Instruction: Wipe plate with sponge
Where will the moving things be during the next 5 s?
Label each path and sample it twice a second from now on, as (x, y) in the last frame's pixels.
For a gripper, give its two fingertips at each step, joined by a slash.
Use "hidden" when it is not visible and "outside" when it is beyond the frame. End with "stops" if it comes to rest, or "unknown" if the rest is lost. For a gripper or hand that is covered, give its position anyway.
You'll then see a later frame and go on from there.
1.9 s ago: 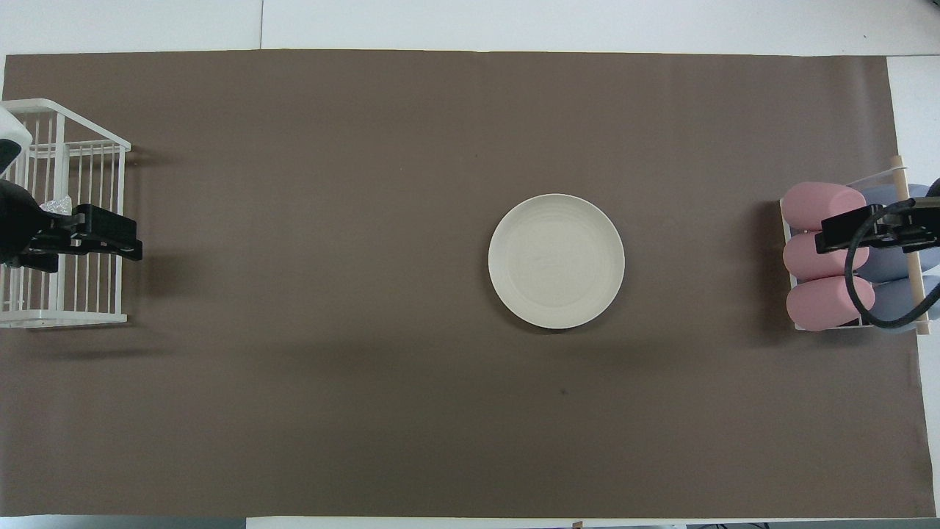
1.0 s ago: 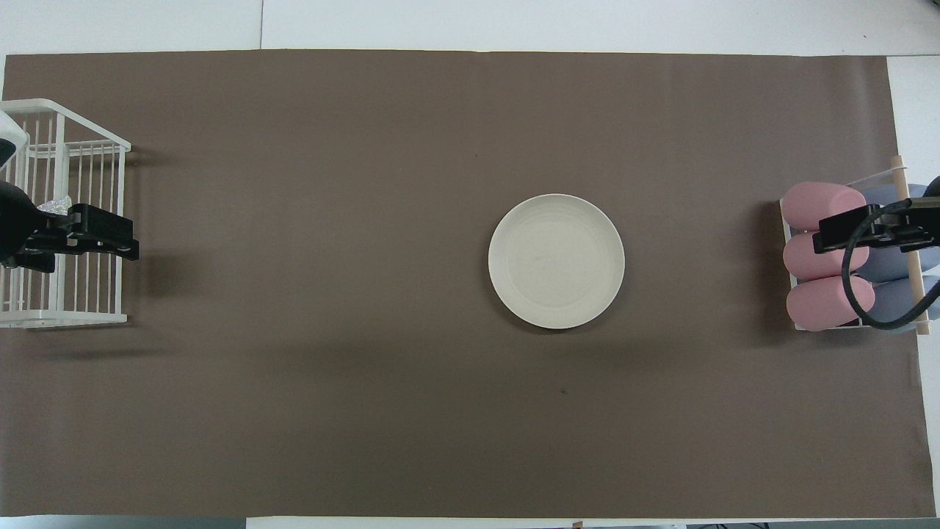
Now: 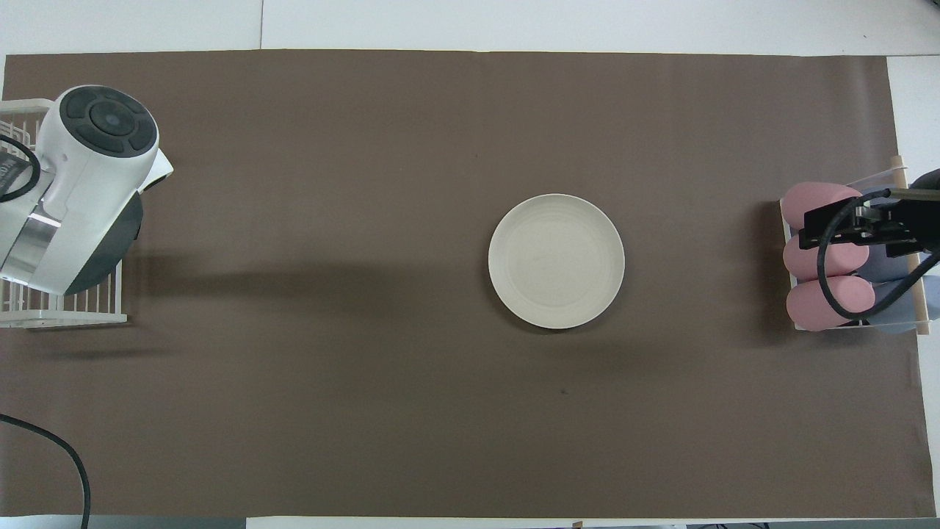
silver mesh sponge: hidden hidden hidden hidden hidden hidden (349, 269) (406, 299) (449, 347) (441, 345) (430, 345)
robot's left gripper: (99, 234)/(16, 221) (86, 235)/(8, 219) (66, 231)/(32, 224) (44, 223)/(39, 222) (106, 233)/(102, 234) (235, 234)/(232, 236) (331, 247)/(330, 250) (394, 288)/(394, 290) (428, 337)/(428, 339) (421, 336)/(421, 338) (415, 333)/(415, 335)
robot's right gripper: (888, 246)/(805, 239) (885, 246)/(803, 239) (882, 248)/(799, 239) (879, 248)/(797, 239) (878, 249)/(795, 239) (814, 265)/(733, 239) (675, 323)/(613, 263) (542, 372)/(508, 294) (484, 367)/(471, 284) (468, 386)/(455, 307) (465, 392)/(453, 317)

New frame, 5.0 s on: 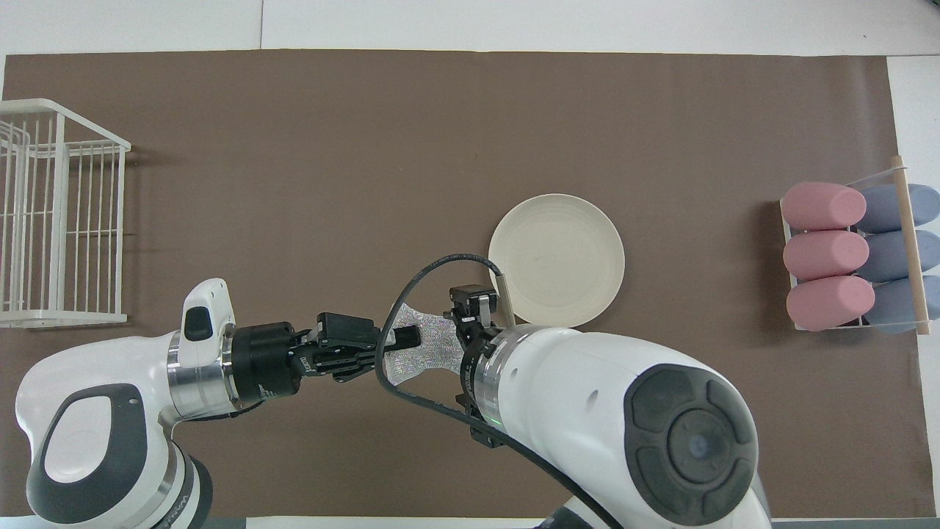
silver mesh sponge: (430, 345) (428, 349) (425, 351) (425, 353) (489, 310) (524, 293) (549, 286) (558, 278) (519, 290) (550, 276) (527, 286)
robot's left gripper: (415, 333)/(415, 335) (417, 339)/(417, 341) (418, 342)/(418, 344) (409, 337)/(407, 362) (344, 336)/(328, 362) (296, 324)/(262, 347) (253, 292)/(202, 313) (205, 293)/(140, 307) (159, 270)/(82, 282) (151, 257)/(73, 270) (150, 253)/(72, 266)
robot's right gripper: (465, 392)/(453, 317) (456, 364)/(452, 336) (453, 353)/(452, 345) (460, 347)/(459, 339) (517, 281)/(515, 275) (547, 283)/(545, 278) (565, 272)/(562, 267) (581, 264)/(577, 259) (536, 278)/(534, 273) (584, 254)/(581, 250) (540, 275)/(537, 270)

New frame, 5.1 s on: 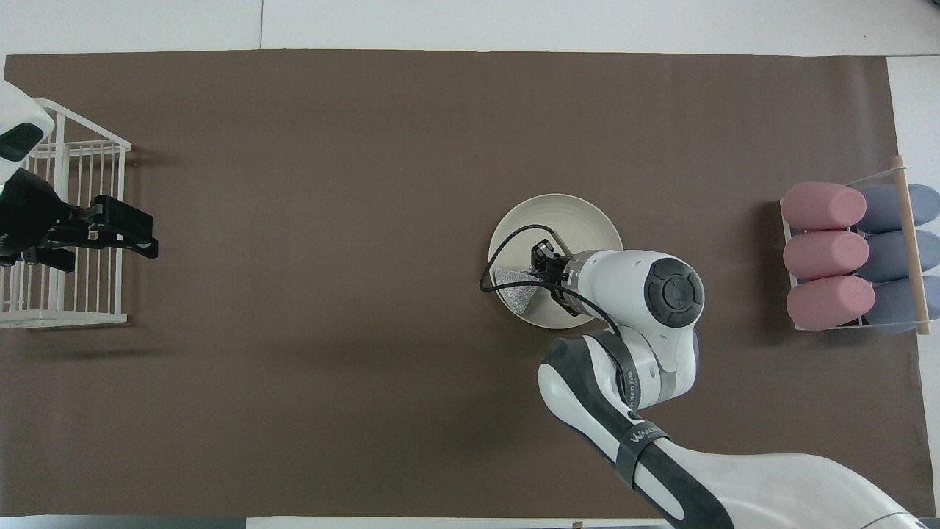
silver mesh sponge: (519, 289) (526, 286) (562, 315) (578, 321) (573, 307) (562, 282) (561, 281) (561, 281) (558, 286) (558, 290) (568, 291)
robot's left gripper: (149, 249)/(71, 263) (142, 247)/(62, 261) (133, 246)/(52, 261) (177, 238)/(107, 267) (270, 228)/(238, 278) (361, 218)/(354, 279) (472, 247)/(460, 303) (501, 221)/(485, 280) (543, 227)/(525, 284) (560, 269)/(557, 276) (555, 272)/(553, 276)
robot's right gripper: (538, 276)/(535, 271) (551, 273)/(548, 268) (604, 311)/(600, 304) (614, 308)/(610, 300) (606, 295)/(603, 287) (594, 276)/(592, 267) (595, 279)/(593, 270) (595, 279)/(593, 270) (590, 282)/(587, 273) (590, 282)/(587, 273) (602, 301)/(585, 261)

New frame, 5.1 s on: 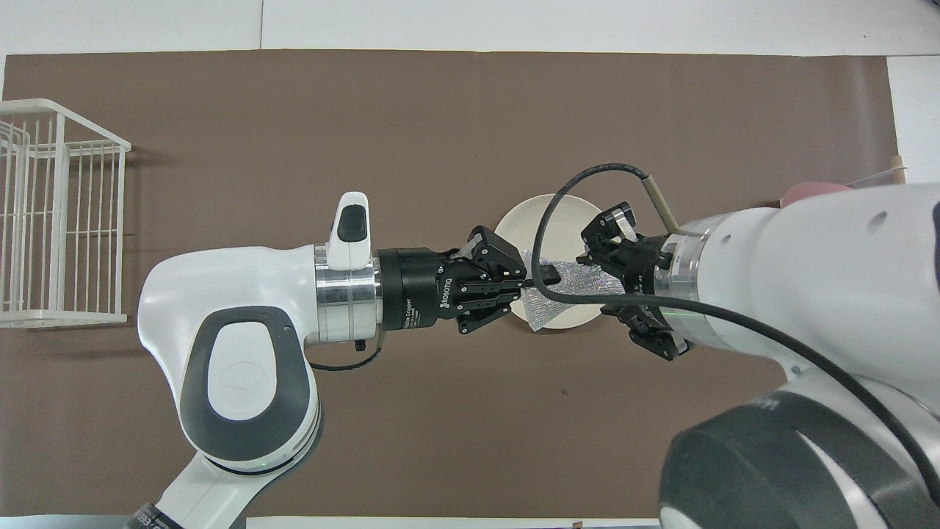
silver mesh sponge: (570, 291) (509, 284) (396, 276) (305, 286) (193, 294) (91, 285) hidden hidden hidden hidden hidden
robot's left gripper: (554, 273)/(552, 277) (490, 272)/(488, 275) (359, 264)/(358, 267) (291, 271)/(288, 273) (188, 277)/(183, 278) (85, 265)/(79, 266) outside outside (1, 204)/outside (7, 210)/(1, 210) (17, 205)/(1, 208)
robot's right gripper: (607, 303)/(585, 259) (691, 294)/(633, 238) (787, 260)/(716, 233) (809, 236)/(735, 232) (808, 207)/(735, 212) (846, 233)/(772, 236) (843, 227)/(770, 239) (845, 220)/(772, 234) (858, 230)/(783, 234) (864, 233)/(788, 230) (888, 233)/(812, 228)

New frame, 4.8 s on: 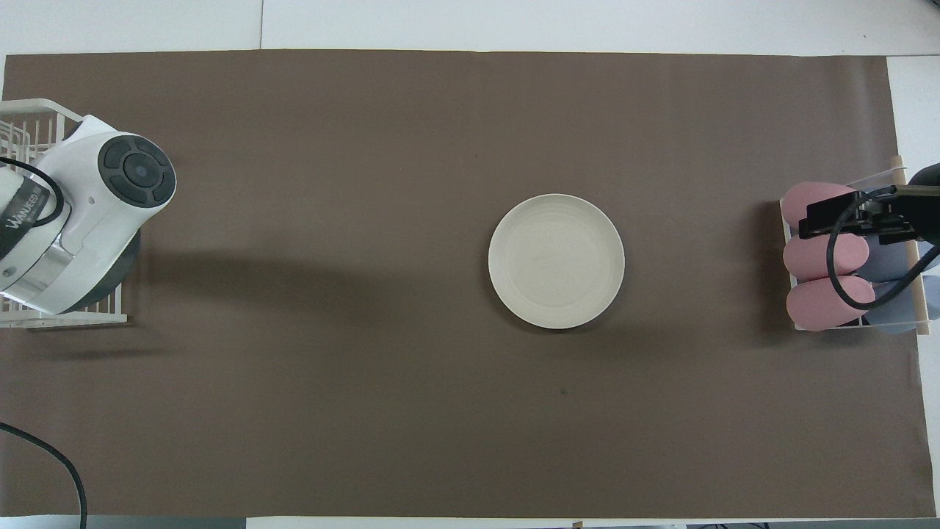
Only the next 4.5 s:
robot's left gripper: (10, 208)/(4, 209) (15, 207)/outside (48, 197)/outside (60, 194)/outside (85, 181)/(18, 214) (103, 161)/(42, 204) (105, 204)/(25, 238) (124, 251)/(39, 277) (115, 264)/(33, 278) (120, 240)/(34, 250)

